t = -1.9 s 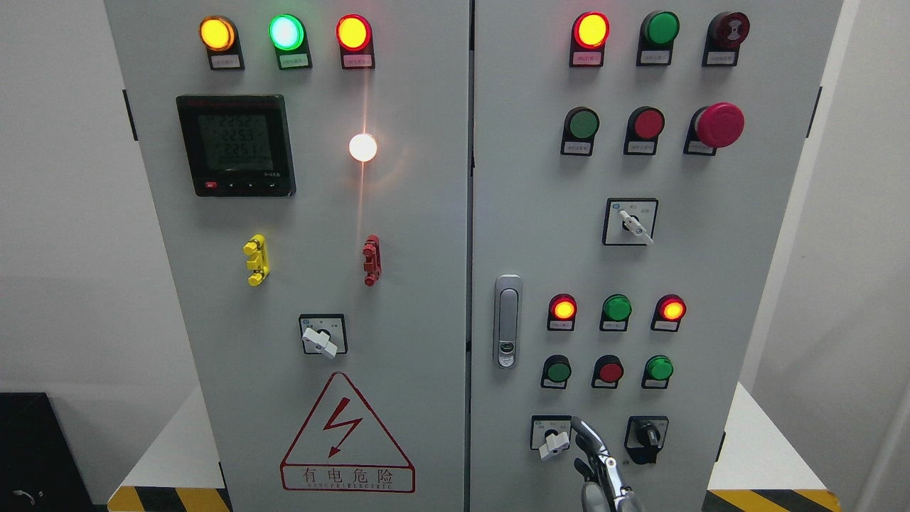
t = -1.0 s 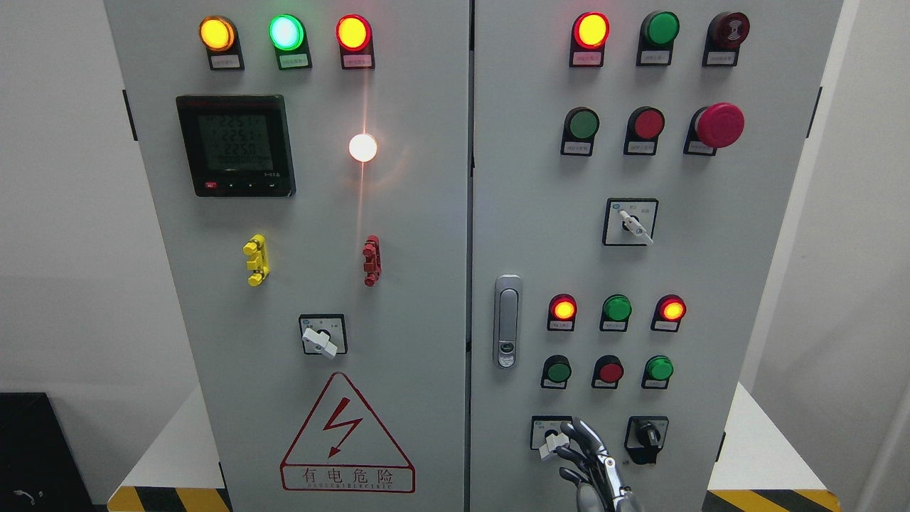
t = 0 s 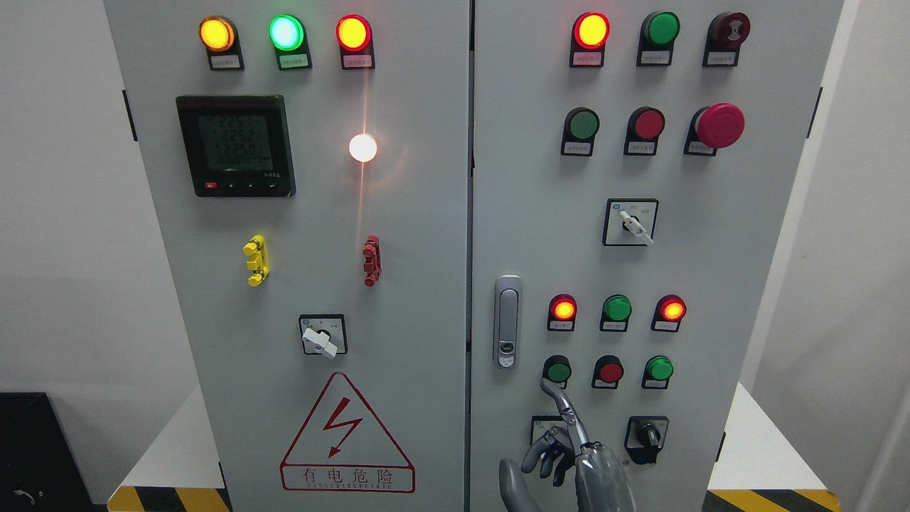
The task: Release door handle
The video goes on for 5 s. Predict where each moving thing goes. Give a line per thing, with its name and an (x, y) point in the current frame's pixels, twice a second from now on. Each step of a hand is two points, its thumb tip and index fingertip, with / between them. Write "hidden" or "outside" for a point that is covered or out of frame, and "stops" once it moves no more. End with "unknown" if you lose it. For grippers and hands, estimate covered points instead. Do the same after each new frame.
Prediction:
robot hand: (505, 462)/(543, 381) (494, 451)/(530, 370) (483, 440)/(517, 359) (472, 430)/(503, 349) (472, 426)/(502, 348) stops

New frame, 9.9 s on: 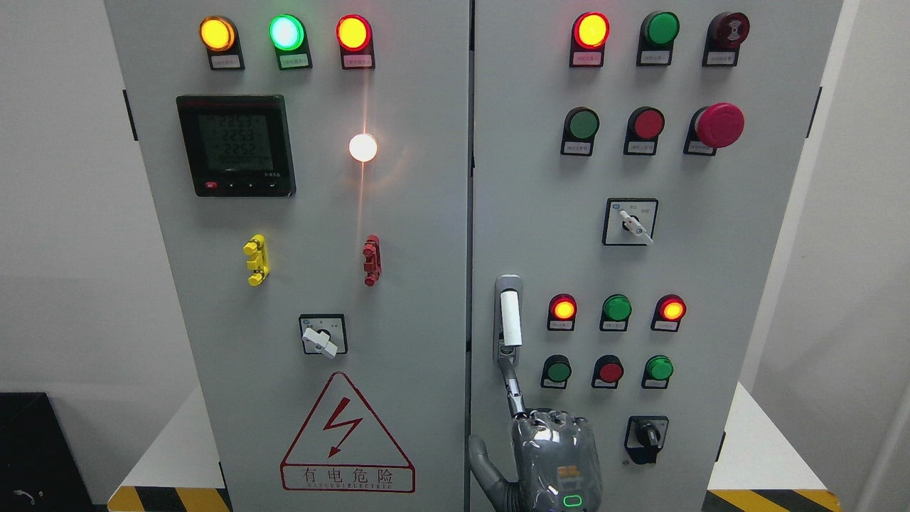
robot hand: (475, 438)/(503, 356) (477, 434)/(503, 365) (478, 430)/(503, 374) (481, 427)/(506, 397) (479, 427)/(513, 423) (477, 415)/(521, 426) (476, 396)/(526, 411) (486, 372)/(535, 388) (490, 356)/(539, 374) (492, 345)/(540, 365) (493, 342)/(540, 364)

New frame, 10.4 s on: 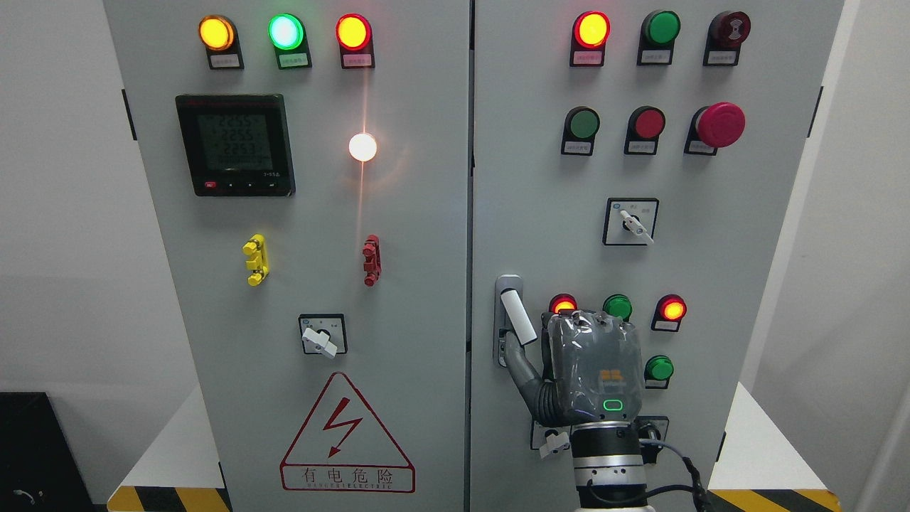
robot hand: (509, 334)/(547, 364) (512, 334)/(550, 364) (516, 333)/(553, 363) (519, 333)/(556, 363) (521, 333)/(558, 363) (522, 333)/(559, 362) (526, 331)/(562, 361) (528, 331)/(564, 359) (531, 329)/(566, 358) stops

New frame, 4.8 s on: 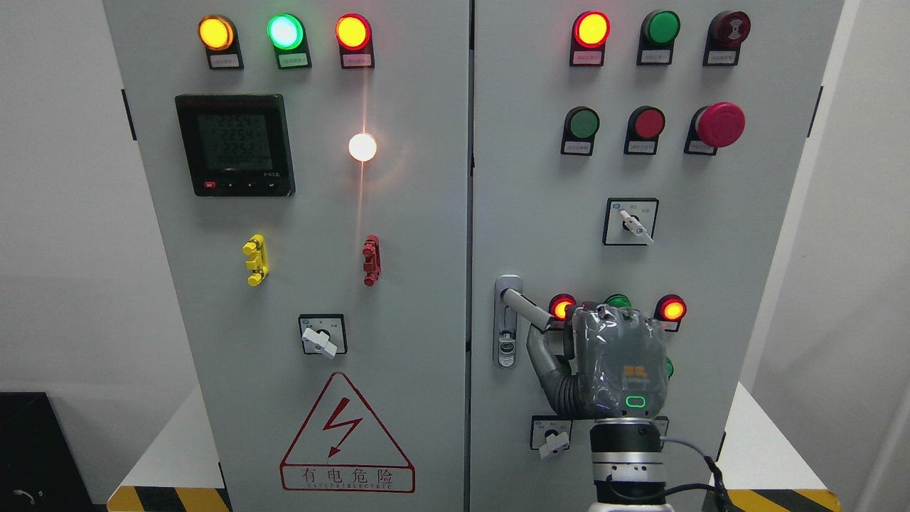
robot hand: (535, 327)/(569, 356) (535, 325)/(570, 354) (536, 322)/(570, 351) (536, 320)/(570, 348) (537, 319)/(570, 348) (537, 324)/(569, 351) (533, 350)/(563, 365) (529, 376)/(557, 378) (542, 398)/(572, 377) (582, 411)/(621, 352) (614, 422)/(661, 331)

